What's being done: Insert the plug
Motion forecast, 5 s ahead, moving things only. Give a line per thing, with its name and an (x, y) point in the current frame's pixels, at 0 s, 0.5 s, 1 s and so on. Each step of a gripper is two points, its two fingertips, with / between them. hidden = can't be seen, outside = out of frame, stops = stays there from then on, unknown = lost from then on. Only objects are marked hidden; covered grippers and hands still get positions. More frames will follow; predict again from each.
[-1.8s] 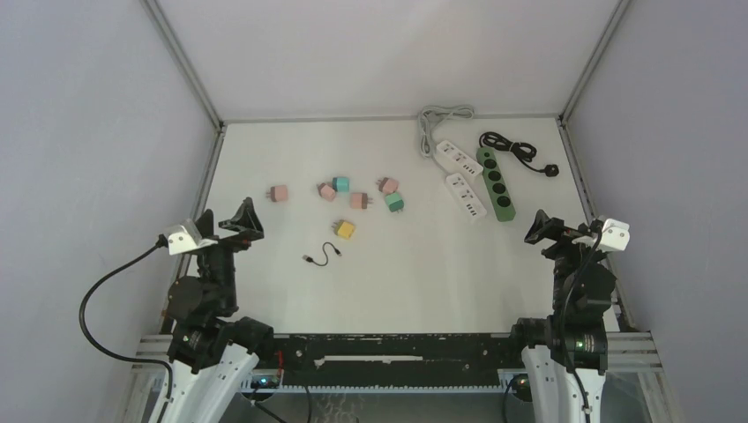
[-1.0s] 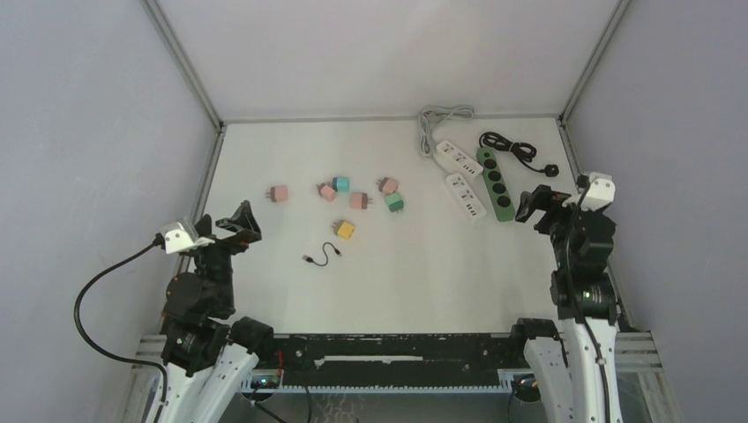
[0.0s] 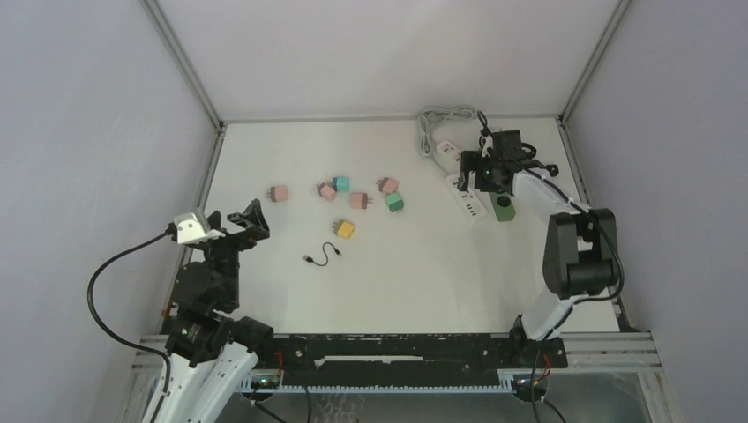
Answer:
white power strip: (466, 197) (458, 203) (449, 209) (445, 232) (440, 257) (436, 264) (426, 263) stops
robot's left gripper: (220, 209)/(256, 198) (222, 209)/(258, 198) (220, 210)/(256, 200) (221, 211)/(257, 203) (253, 216)/(286, 210) (280, 230)/(311, 224) (300, 238)/(330, 233) (313, 231)/(343, 223) (319, 228)/(346, 212) (327, 232)/(351, 214) (337, 232)/(355, 220)
robot's right gripper: (459, 186)/(488, 186) (452, 199)/(477, 197) (446, 210)/(462, 206) (436, 239)/(453, 235) (434, 264)/(451, 262) (424, 267)/(446, 264) (409, 269)/(435, 266) (412, 260)/(441, 256) (444, 238)/(471, 240) (452, 241)/(477, 246) (451, 242)/(477, 246)

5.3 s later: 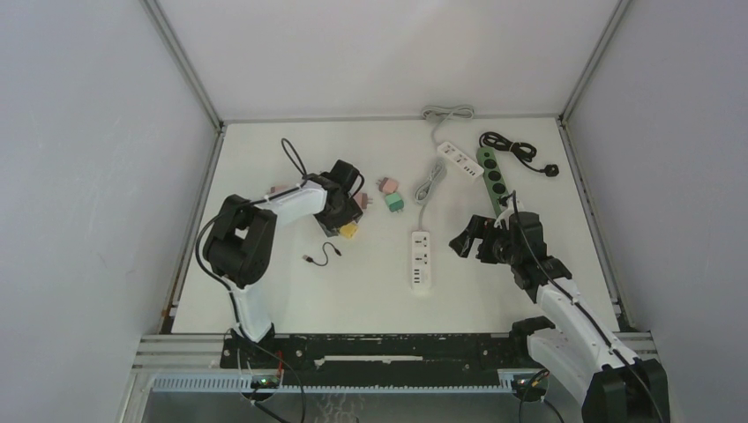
yellow plug adapter: (347, 229) (348, 229) (352, 230) (355, 230) (362, 220) (371, 213) (375, 210) (378, 209) (382, 207) (392, 211) (415, 207)
robot's left gripper: (337, 233)/(355, 222) (338, 229)/(352, 220) (343, 226)/(354, 218) (348, 233)/(358, 224) (357, 219)/(365, 208) (370, 213)/(374, 200) (378, 210)/(381, 197) (379, 210)/(381, 196) (379, 210)/(381, 196) (374, 227)/(383, 202) (345, 230)/(367, 217)
robot's right gripper: (451, 242)/(477, 246) (452, 241)/(477, 245) (449, 238)/(474, 241) (423, 231)/(448, 233) (405, 217)/(431, 215) (384, 211)/(410, 208) (371, 207)/(397, 201) (373, 209)/(391, 204) (376, 208)/(385, 206) (383, 215)/(392, 212) (412, 209)/(421, 207)

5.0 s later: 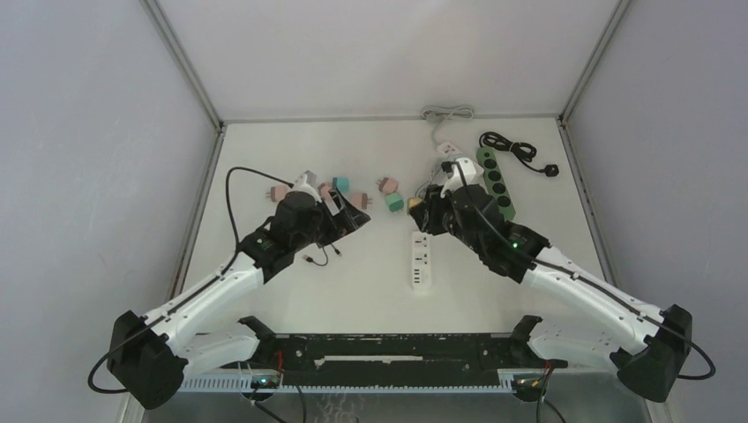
yellow plug adapter: (415, 207) (428, 216) (431, 232) (432, 236) stops
robot's left gripper: (344, 230)/(367, 217) (362, 237)/(382, 231) (386, 255)/(402, 251) (401, 253)/(413, 250) (408, 254)/(418, 252) stops
robot's right gripper: (412, 208)/(422, 207) (425, 218)/(435, 216) (426, 231)/(436, 230) (428, 233)/(438, 231) (426, 235)/(436, 234) stops

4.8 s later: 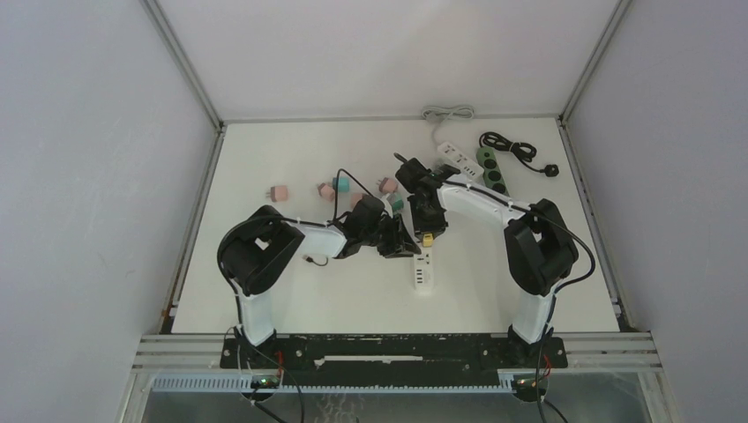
robot's left gripper: (414, 254)/(420, 252) (414, 254)/(420, 252) (414, 254)/(420, 252) (414, 254)/(420, 251) (409, 256)/(421, 251) (387, 253)/(406, 248) (342, 233)/(370, 227) (319, 212)/(344, 199) (319, 194)/(337, 185) (318, 196)/(332, 189) (317, 194)/(328, 188)
robot's right gripper: (422, 239)/(432, 237) (422, 239)/(431, 237) (423, 239)/(432, 239) (423, 239)/(432, 238) (418, 241)/(435, 240) (415, 228)/(445, 226) (441, 228)/(476, 227) (461, 231)/(496, 231) stops

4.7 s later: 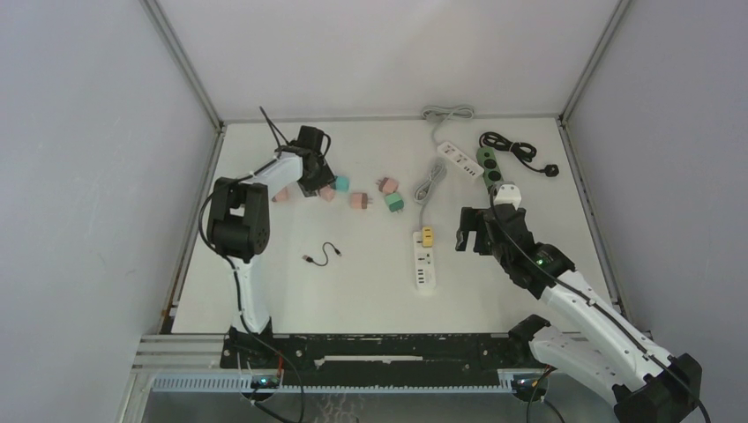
pink plug adapter: (327, 192) (326, 196) (327, 197) (338, 200) (355, 209) (368, 212) (367, 217) (368, 220) (366, 220) (365, 224) (372, 222)
robot's left gripper: (316, 194)/(330, 186) (319, 194)/(327, 190) (322, 198)/(329, 194) (332, 195)/(338, 189) (354, 205)/(359, 199) (369, 209)/(373, 203) (365, 213)/(368, 206) (367, 215)/(371, 208) (367, 216)/(371, 209) (367, 220)/(370, 212) (361, 230)/(367, 209)
robot's right gripper: (460, 233)/(494, 233) (459, 234)/(493, 233) (457, 234)/(491, 232) (434, 232)/(466, 225) (397, 241)/(423, 217) (376, 243)/(392, 213) (371, 234)/(381, 211) (368, 229)/(373, 214) (368, 223)/(371, 213) (368, 224)/(370, 215) (376, 230)/(379, 221)

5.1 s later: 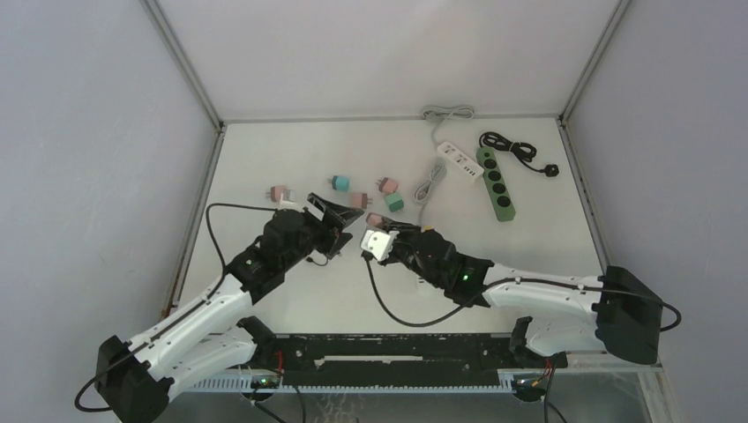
pink plug adapter: (375, 221) hidden hidden hidden (435, 256) stops
robot's left gripper: (351, 233)/(361, 211) (330, 235)/(351, 219) (349, 239)/(373, 233) (381, 243)/(401, 241) (396, 249)/(411, 247) (407, 252)/(419, 251) (412, 257)/(421, 256) stops
robot's right gripper: (379, 227)/(383, 218) (404, 231)/(412, 223) (431, 247)/(440, 243) (436, 255)/(446, 253) (429, 252)/(438, 251) (428, 256)/(438, 255) (429, 255)/(438, 254) (429, 257)/(438, 256) stops

